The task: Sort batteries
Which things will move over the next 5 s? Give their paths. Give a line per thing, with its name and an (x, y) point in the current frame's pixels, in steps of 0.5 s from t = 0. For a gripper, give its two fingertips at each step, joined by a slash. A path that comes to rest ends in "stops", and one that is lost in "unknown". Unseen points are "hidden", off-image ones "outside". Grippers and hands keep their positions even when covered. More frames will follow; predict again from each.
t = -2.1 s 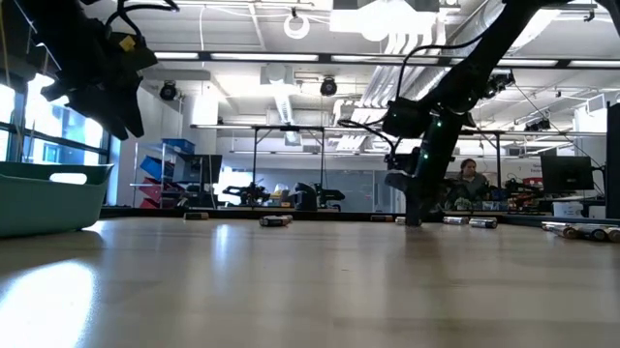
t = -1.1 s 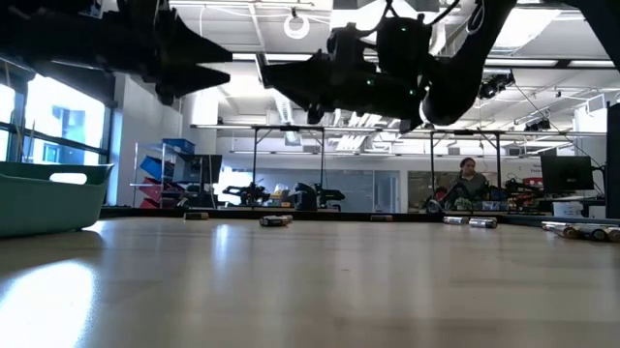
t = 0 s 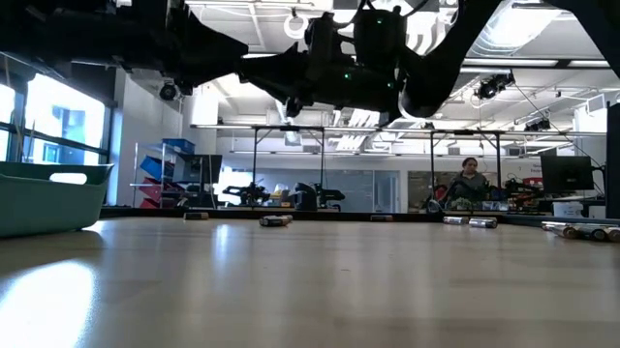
silver battery: (239, 64) (239, 64) (239, 64) (241, 67) (226, 69) (141, 75) (15, 137) hidden hidden hidden hidden
robot's left gripper: (248, 62)/(248, 51) (248, 56)/(248, 53) (248, 56)/(248, 53) (246, 59)/(246, 56) (238, 63)/(238, 61) (164, 73)/(164, 70) (39, 143)/(41, 140) (22, 195)/(27, 194) outside/(5, 220) outside/(5, 222) (19, 204)/(44, 196)
robot's right gripper: (238, 65)/(238, 67) (238, 65)/(238, 67) (238, 64)/(238, 67) (239, 76)/(239, 84) (252, 105)/(255, 119) (260, 111)/(263, 122) (259, 114)/(261, 124) (255, 111)/(257, 121) (312, 133)/(319, 135) (374, 152)/(381, 149) (415, 176)/(428, 175)

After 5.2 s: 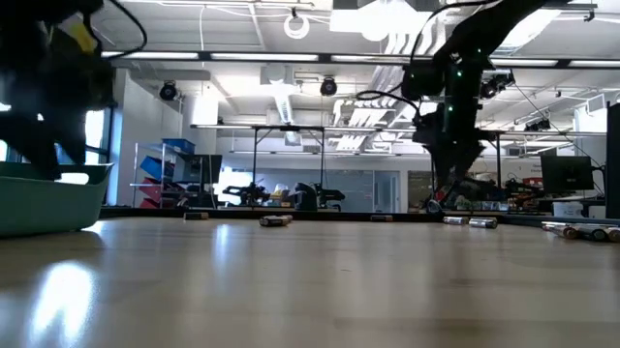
silver battery: (482, 223) (482, 223) (472, 224) (411, 211) (328, 148) (296, 114) (294, 111) (290, 102) (286, 93) stops
robot's left gripper: (59, 176)/(80, 163) (118, 130)/(131, 115) (122, 128)/(133, 115) (154, 105)/(163, 93) (212, 82)/(223, 73) (247, 85)/(256, 75) (237, 101)/(245, 90) (241, 66)/(243, 55) (244, 54)/(244, 43) (258, 66)/(259, 58) (274, 66)/(275, 59)
robot's right gripper: (443, 183)/(460, 180) (472, 216)/(491, 212) (474, 236)/(484, 233) (445, 228)/(446, 228) (305, 130)/(305, 131) (299, 128)/(299, 129) (298, 127)/(299, 128) (292, 108)/(292, 109) (287, 103)/(287, 104) (281, 102)/(281, 103) (281, 100)/(281, 101)

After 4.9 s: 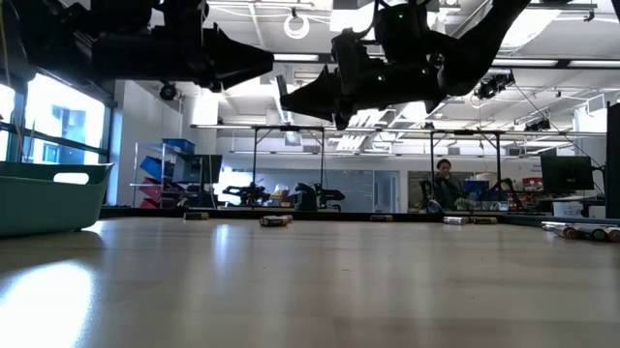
silver battery: (283, 93) (280, 82) (281, 77) (280, 76) (273, 81) (208, 99) (127, 114) hidden hidden hidden hidden
robot's left gripper: (273, 66)/(274, 59) (273, 74)/(276, 65) (282, 68)/(284, 60) (291, 73)/(292, 67) (291, 74)/(291, 73) (236, 107)/(236, 107) (56, 130)/(56, 128) outside outside outside/(3, 226) outside/(20, 194)
robot's right gripper: (281, 102)/(281, 103) (278, 93)/(279, 94) (277, 86)/(277, 87) (277, 85)/(277, 86) (279, 98)/(280, 102) (300, 144)/(306, 151) (296, 136)/(301, 140) (295, 133)/(300, 136) (295, 132)/(300, 136) (294, 130)/(299, 134) (297, 127)/(303, 131)

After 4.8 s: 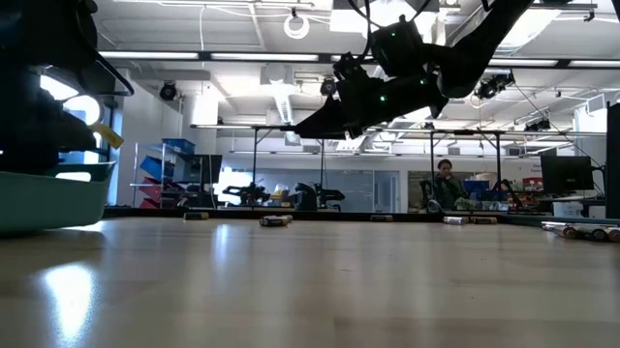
robot's left gripper: outside/(9, 226) (60, 131)/(83, 124) (190, 93)/(203, 85) (217, 88)/(228, 82) (224, 92)/(233, 88) (224, 102)/(231, 98) (226, 100)/(233, 93) (234, 83)/(243, 76) stops
robot's right gripper: (294, 130)/(299, 134) (328, 123)/(335, 124) (417, 196)/(432, 193) (443, 216)/(461, 211) (444, 217)/(463, 214) (443, 229)/(458, 226) (435, 216)/(448, 216) (430, 197)/(433, 194) (464, 218)/(450, 213) (455, 221)/(442, 216) (445, 219)/(444, 218)

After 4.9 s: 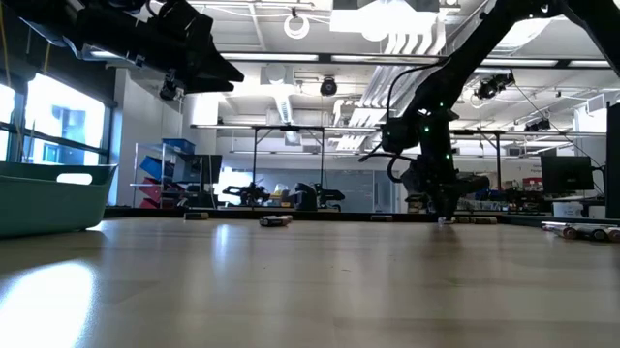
silver battery: (449, 220) (438, 221) (443, 222) (457, 223) (468, 224) (412, 206) (344, 142) (293, 86) (276, 85) (275, 88) (275, 91)
robot's left gripper: (235, 86)/(244, 78) (235, 83)/(245, 74) (235, 83)/(244, 74) (234, 87)/(244, 79) (234, 87)/(243, 79) (232, 93)/(242, 86) (244, 106)/(251, 98) (278, 115)/(285, 104) (282, 92)/(284, 79) (277, 96)/(278, 89) (278, 93)/(278, 91)
robot's right gripper: (448, 219)/(444, 218) (424, 212)/(424, 212) (381, 166)/(381, 166) (443, 195)/(442, 195) (473, 226)/(461, 224) (452, 229)/(451, 229) (323, 114)/(323, 115) (284, 67)/(284, 68) (275, 76)/(275, 77) stops

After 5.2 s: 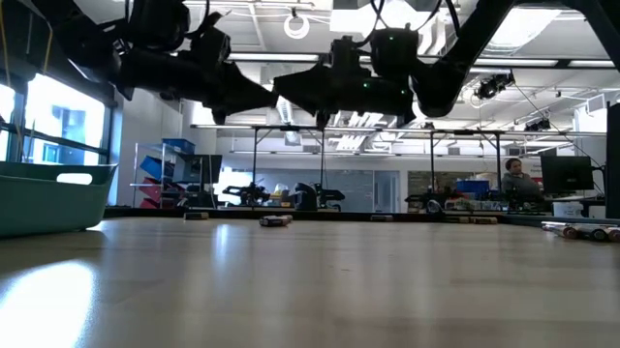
silver battery: (274, 94) (197, 111) (69, 125) hidden hidden hidden hidden hidden hidden hidden hidden
robot's left gripper: (275, 100)/(276, 99) (203, 126)/(203, 125) (48, 122)/(49, 120) outside outside outside outside (156, 89)/(166, 74) (194, 94)/(204, 90) (203, 116)/(211, 116) (203, 116)/(211, 117)
robot's right gripper: (275, 83)/(275, 90) (289, 90)/(290, 104) (292, 94)/(293, 105) (290, 93)/(290, 105) (290, 93)/(290, 105) (291, 99)/(292, 112) (316, 104)/(319, 112) (401, 142)/(408, 150) (509, 184)/(528, 179) (535, 220)/(549, 210) (556, 240)/(574, 233)

